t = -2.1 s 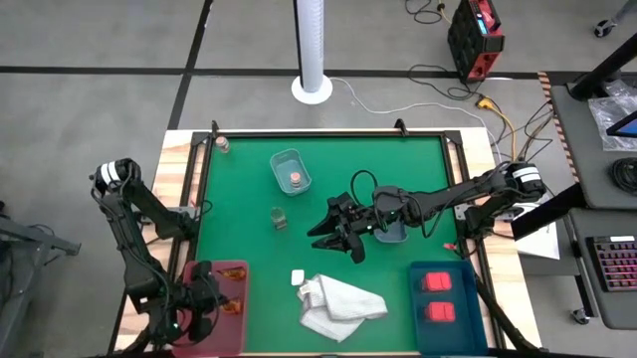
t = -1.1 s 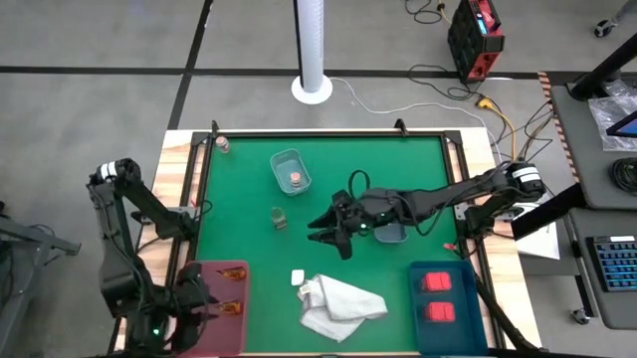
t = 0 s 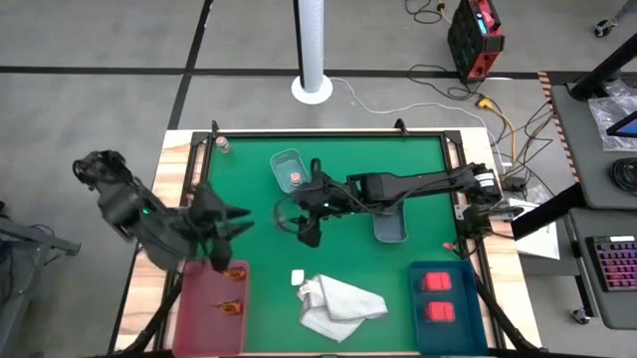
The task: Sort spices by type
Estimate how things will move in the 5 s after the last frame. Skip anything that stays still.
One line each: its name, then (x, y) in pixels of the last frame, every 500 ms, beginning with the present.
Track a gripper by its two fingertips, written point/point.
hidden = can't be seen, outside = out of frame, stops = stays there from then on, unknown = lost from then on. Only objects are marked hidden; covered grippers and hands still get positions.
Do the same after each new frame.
green-lidded spice jar: (279, 218) hidden hidden hidden hidden hidden hidden hidden (386, 209) (392, 212) (390, 217)
robot's left gripper: (252, 214)/(255, 222) (219, 165)/(222, 175) (211, 159)/(214, 169) (211, 158)/(214, 168) (211, 159)/(214, 169) (211, 159)/(214, 169) (207, 150)/(211, 160) stops
robot's right gripper: (291, 219)/(296, 204) (259, 226)/(265, 205) (266, 213)/(278, 197) (271, 217)/(283, 201) (269, 220)/(281, 204) (271, 219)/(279, 209) (272, 211)/(281, 202) (335, 209)/(346, 200) (378, 211)/(389, 204) (389, 214)/(399, 207) (386, 219)/(396, 212)

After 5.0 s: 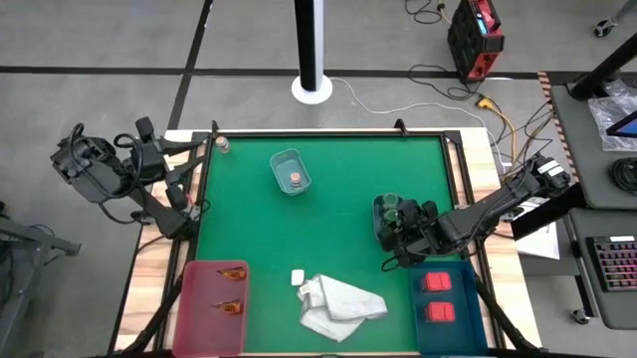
robot's left gripper: (205, 146)/(209, 156) (205, 146)/(209, 156) (205, 146)/(209, 156) (205, 146)/(209, 156) (205, 146)/(209, 156) (213, 164)/(216, 174) (222, 163)/(225, 173) (271, 125)/(274, 129) (258, 120)/(261, 121) (230, 133)/(234, 134) (227, 133)/(231, 133)
robot's right gripper: (386, 219)/(396, 212) (385, 217)/(395, 211) (385, 218)/(395, 211) (384, 218)/(397, 211) (382, 218)/(395, 210) (353, 198)/(365, 192) (323, 152)/(332, 147) (344, 114)/(351, 110) (354, 120)/(360, 116) (354, 120)/(361, 116) (351, 114)/(357, 110)

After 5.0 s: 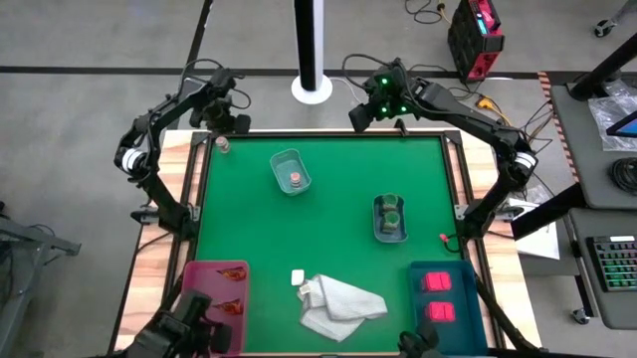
robot's left gripper: (227, 133)/(231, 133) (220, 132)/(229, 133) (219, 137)/(229, 138) (213, 138)/(221, 140) (218, 138)/(219, 138) (217, 138)/(217, 138) (219, 142)/(219, 142) (221, 145)/(222, 145) (221, 142)/(221, 142) (219, 139)/(227, 143) (218, 140)/(229, 143)

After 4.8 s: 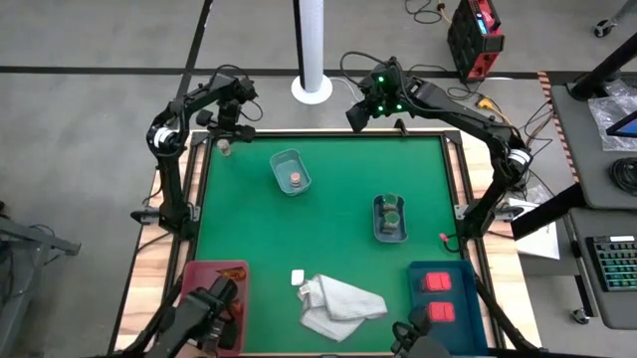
robot's left gripper: (219, 140)/(230, 144) (219, 141)/(229, 144) (223, 148)/(231, 151) (223, 147)/(231, 151) (221, 143)/(233, 149) (221, 146)/(233, 152) (223, 147)/(235, 152) (222, 146)/(233, 151) (223, 150)/(235, 155) (225, 152)/(233, 155) (233, 136)/(241, 141)

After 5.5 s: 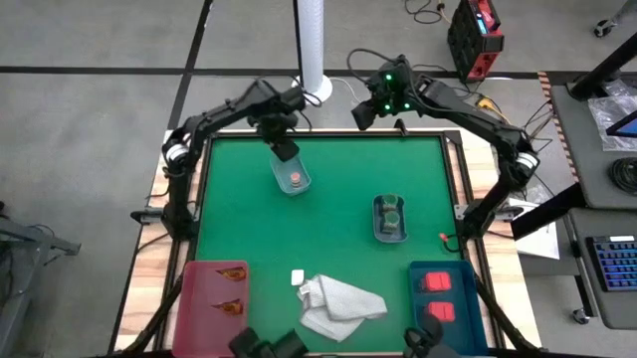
robot's left gripper: (271, 145)/(277, 151) (281, 156)/(286, 163) (280, 163)/(285, 170) (283, 161)/(289, 170) (283, 147)/(290, 156) (285, 143)/(292, 155) (267, 151)/(271, 163) (247, 183)/(243, 197) (225, 176)/(222, 190) (240, 194)/(237, 209) (242, 193)/(238, 207)
robot's right gripper: (352, 112)/(360, 106) (358, 108)/(366, 102) (358, 108)/(367, 102) (358, 108)/(367, 102) (358, 108)/(366, 102) (349, 117)/(355, 108) (352, 141)/(355, 132) (370, 172)/(372, 157) (419, 184)/(421, 169) (413, 203)/(412, 188) (399, 212)/(397, 205)

